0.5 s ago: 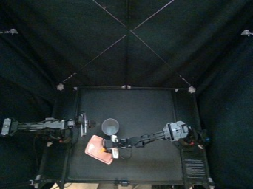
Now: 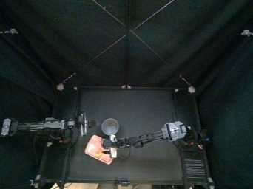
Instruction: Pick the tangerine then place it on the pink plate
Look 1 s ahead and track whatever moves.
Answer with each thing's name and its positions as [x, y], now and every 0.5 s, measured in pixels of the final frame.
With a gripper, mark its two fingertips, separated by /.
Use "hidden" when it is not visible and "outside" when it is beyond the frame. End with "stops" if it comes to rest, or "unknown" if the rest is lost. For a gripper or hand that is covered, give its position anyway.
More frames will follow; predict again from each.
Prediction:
right gripper: [100, 152]/[100, 144] [106, 148]/[106, 140] [122, 138]/[122, 131]

